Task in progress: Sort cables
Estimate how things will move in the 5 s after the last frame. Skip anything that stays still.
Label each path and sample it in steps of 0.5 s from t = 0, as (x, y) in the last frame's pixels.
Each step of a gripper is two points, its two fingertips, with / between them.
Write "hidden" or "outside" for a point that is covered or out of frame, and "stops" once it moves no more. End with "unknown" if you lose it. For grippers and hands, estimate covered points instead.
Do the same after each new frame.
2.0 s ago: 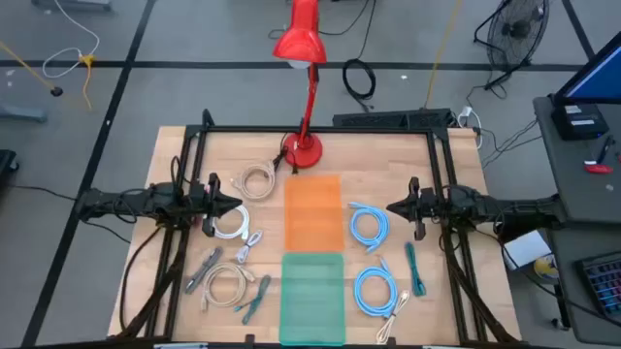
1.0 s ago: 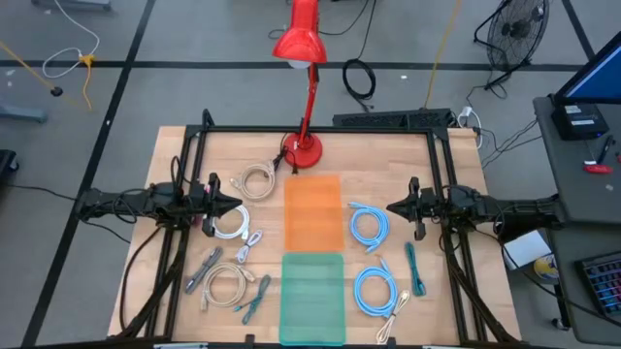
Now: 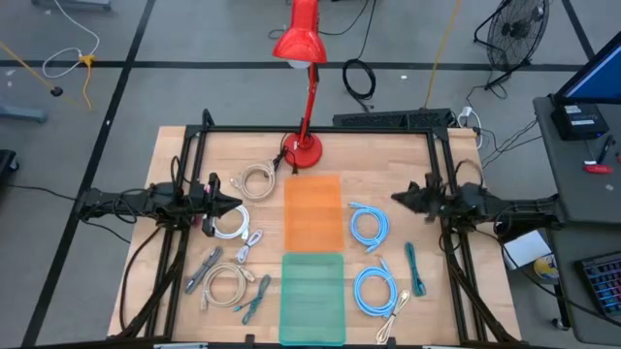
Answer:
robot's left gripper: (243, 203)/(243, 204) (243, 203)/(243, 204) (242, 193)/(242, 194) (238, 184)/(238, 185) (213, 154)/(213, 154) (208, 149)/(207, 149) (239, 158)/(239, 159) (251, 154)/(252, 154) (243, 166)/(246, 169) (246, 163)/(254, 174) (247, 162)/(254, 172)
robot's right gripper: (388, 198)/(388, 198) (399, 173)/(399, 173) (407, 162)/(407, 162) (432, 143)/(429, 141) (392, 135)/(386, 132) (384, 135)/(379, 132) (372, 141)/(369, 138) (360, 162)/(359, 159) stops

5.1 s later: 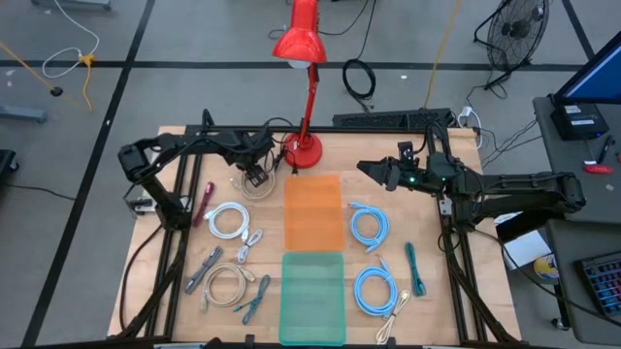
beige coiled cable: (255, 180) (251, 182) (246, 183) (242, 184) (260, 191) (306, 210) (315, 217) (315, 221) (313, 226) (312, 232) (312, 233)
robot's left gripper: (247, 163)/(253, 172) (249, 165)/(254, 170) (245, 171)/(246, 172) (231, 173)/(232, 174) (259, 176)/(259, 177) (304, 191)/(304, 192) (317, 201)/(318, 202) (313, 202)/(313, 203) (308, 210)/(308, 211) (307, 214)/(308, 218) (309, 200)/(310, 209)
robot's right gripper: (357, 164)/(358, 163) (357, 165)/(358, 163) (357, 165)/(358, 163) (357, 165)/(358, 163) (356, 167)/(357, 165) (380, 174)/(384, 175) (394, 188)/(395, 188) stops

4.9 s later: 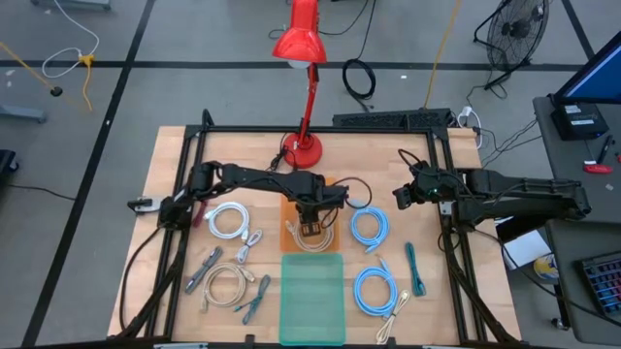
maroon bundled cable: (204, 205) (204, 205) (204, 205) (204, 205) (204, 205) (204, 205) (204, 205) (204, 205) (205, 205) (228, 213) (256, 223)
white coiled cable: (228, 220) (228, 220) (228, 220) (228, 220) (228, 220) (228, 220) (228, 220) (228, 220) (228, 220) (233, 221) (240, 222)
robot's left gripper: (307, 206)/(308, 215) (313, 184)/(316, 193) (290, 200)/(294, 209) (262, 234)/(268, 243) (215, 216)/(224, 219) (208, 197)/(216, 200) (202, 191)/(211, 193) (200, 197)/(209, 199) (205, 202)/(210, 203) (214, 197)/(214, 197) (230, 191)/(230, 191)
robot's right gripper: (393, 193)/(394, 192) (392, 194)/(392, 194) (391, 196)/(392, 195) (391, 196)/(392, 195) (388, 195)/(389, 195) (383, 193)/(383, 192) (382, 194)/(383, 193) stops

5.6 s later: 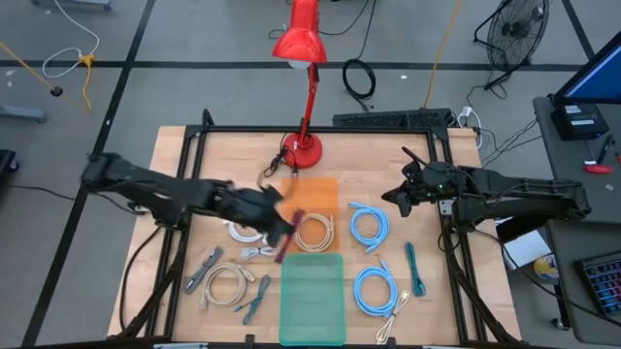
maroon bundled cable: (289, 236) (299, 249) (309, 263) (313, 267) (310, 261) (311, 263) (312, 269) stops
robot's left gripper: (297, 229)/(297, 230) (316, 254)/(316, 254) (318, 263)/(318, 263) (322, 270)/(322, 270) (319, 261)/(319, 262) (319, 259)/(319, 264) (320, 259)/(320, 265) (307, 236)/(309, 241) (268, 243)/(271, 248) (256, 247)/(260, 252) (224, 265)/(230, 267)
robot's right gripper: (381, 197)/(382, 196) (382, 196)/(383, 196) (382, 201)/(383, 201) (377, 197)/(378, 196) (377, 197)/(378, 196) (377, 197)/(378, 196) (377, 197)/(378, 196) (378, 199)/(378, 199) (378, 200)/(379, 200) (376, 211)/(376, 211) (374, 211)/(375, 210)

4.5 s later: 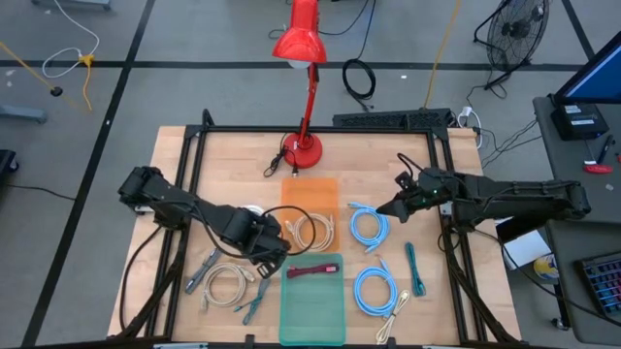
beige coiled cable: (226, 285) (226, 285) (226, 285) (226, 285) (226, 285) (226, 285) (229, 281) (227, 266) (264, 210) (298, 198) (309, 198)
robot's left gripper: (256, 247)/(260, 252) (224, 265)/(230, 267) (226, 269)/(232, 268) (218, 260)/(222, 264) (217, 260)/(224, 272) (215, 260)/(222, 272) (215, 266)/(217, 268) (209, 251)/(210, 253) (249, 190)/(250, 191) (296, 174)/(296, 176) (308, 177)/(308, 178)
robot's right gripper: (376, 211)/(376, 211) (374, 211)/(375, 210) (374, 211)/(375, 210) (373, 210)/(374, 210) (373, 210)/(373, 209) (373, 209)/(373, 209) (373, 209)/(373, 209) (372, 208)/(372, 208) (371, 205)/(372, 205) (371, 203)/(372, 203) (372, 194)/(372, 194)

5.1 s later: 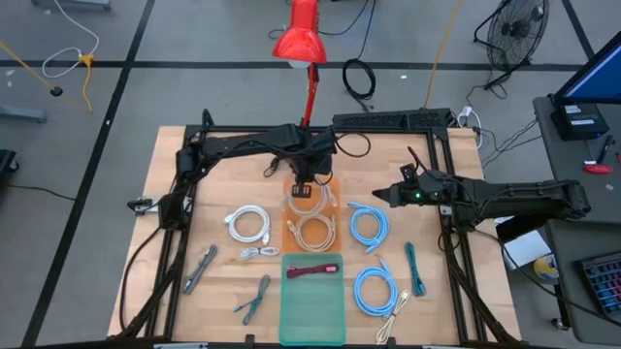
beige coiled cable: (314, 233) (315, 233) (312, 232) (310, 230) (310, 229) (310, 229) (310, 229) (310, 229) (310, 229) (311, 224) (312, 219)
orange tray: (311, 214) (312, 214) (310, 214) (309, 214) (309, 213) (309, 212) (309, 212) (309, 212) (309, 212) (310, 206) (310, 201)
robot's left gripper: (311, 178)/(311, 180) (312, 183)/(312, 184) (308, 182)/(308, 183) (308, 180)/(308, 181) (308, 180)/(307, 184) (305, 179)/(305, 186) (305, 179)/(305, 186) (308, 187)/(307, 194) (308, 216)/(308, 216) (307, 209)/(307, 209) (307, 202)/(307, 202)

